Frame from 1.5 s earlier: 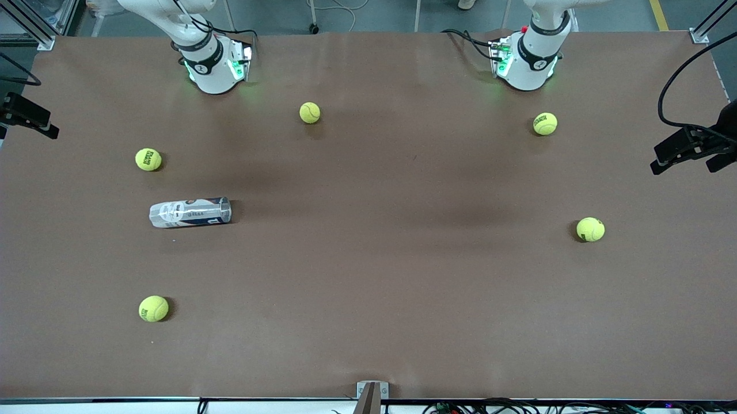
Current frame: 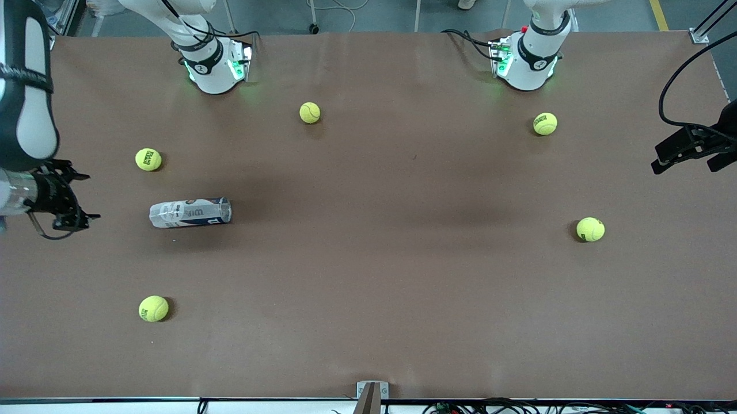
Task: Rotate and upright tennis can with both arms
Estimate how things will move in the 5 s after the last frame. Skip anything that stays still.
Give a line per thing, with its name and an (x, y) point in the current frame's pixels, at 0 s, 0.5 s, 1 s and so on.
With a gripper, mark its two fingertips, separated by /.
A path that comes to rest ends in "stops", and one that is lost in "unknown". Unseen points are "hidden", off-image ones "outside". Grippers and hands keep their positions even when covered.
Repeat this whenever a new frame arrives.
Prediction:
clear tennis ball can: (190, 213) (190, 213) (190, 213) (190, 213) (194, 212) (205, 211) (216, 210) (262, 209) (318, 212) (365, 213) (390, 211)
robot's right gripper: (87, 179)/(96, 215) (132, 199)/(135, 232) (165, 203)/(165, 234) (175, 200)/(174, 230) (183, 200)/(184, 225) (184, 201)/(185, 219) (200, 198)/(202, 217) (253, 201)/(253, 221) (308, 202)/(309, 222) (361, 204)/(363, 223) (386, 204)/(387, 222)

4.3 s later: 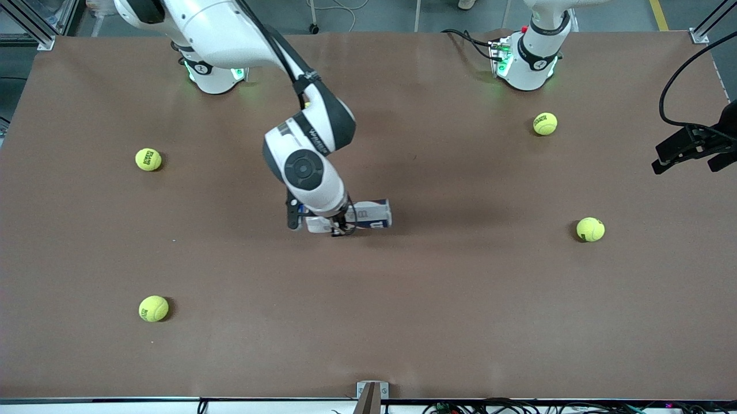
clear tennis ball can: (350, 215) (385, 210) (397, 212) (400, 212) (400, 215) (400, 215) (400, 215) (400, 215) (400, 217) (402, 224) (404, 230)
robot's left gripper: (656, 170)/(709, 167) (656, 170)/(708, 167) (656, 170)/(708, 167) (656, 170)/(708, 167) (651, 173)/(698, 170) (562, 178)/(592, 178) (481, 210)/(498, 209) (441, 227)/(453, 224) (431, 222)/(439, 221) (420, 218)/(427, 217) (424, 228)/(425, 228)
robot's right gripper: (343, 206)/(344, 227) (377, 202)/(378, 221) (391, 205)/(393, 223) (391, 199)/(394, 226) (392, 201)/(396, 228) (391, 189)/(395, 219) (332, 207)/(349, 238) (186, 223)/(218, 244) (82, 229)/(121, 234) (50, 222)/(90, 227) (42, 216)/(84, 221)

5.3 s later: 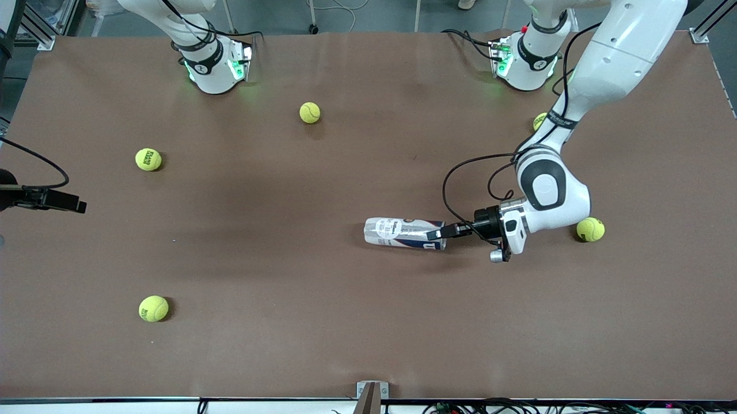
clear tennis ball can: (405, 233) (413, 223) (401, 206) (387, 192) (373, 179) stops
robot's left gripper: (428, 237)/(428, 237) (434, 230)/(435, 230) (404, 212)/(406, 211) (375, 186)/(377, 185) (359, 180)/(361, 179) (358, 183)/(363, 182) (347, 186)/(368, 178) (341, 184)/(376, 172) (421, 220)/(461, 206) (512, 232)/(556, 219) (585, 215)/(632, 208)
robot's right gripper: (39, 204)/(82, 208) (41, 184)/(85, 185) (28, 157)/(74, 158) (25, 138)/(73, 138) (26, 133)/(75, 133) (23, 133)/(72, 131) stops

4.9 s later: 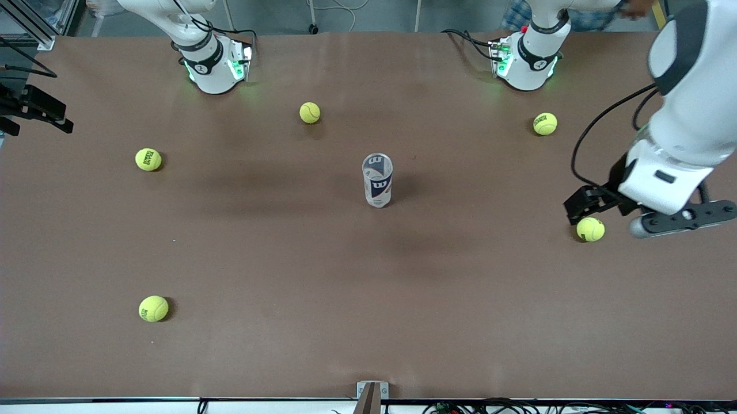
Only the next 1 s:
robot's left gripper: (574, 220)/(621, 211) (624, 177)/(675, 178) (628, 173)/(679, 177)

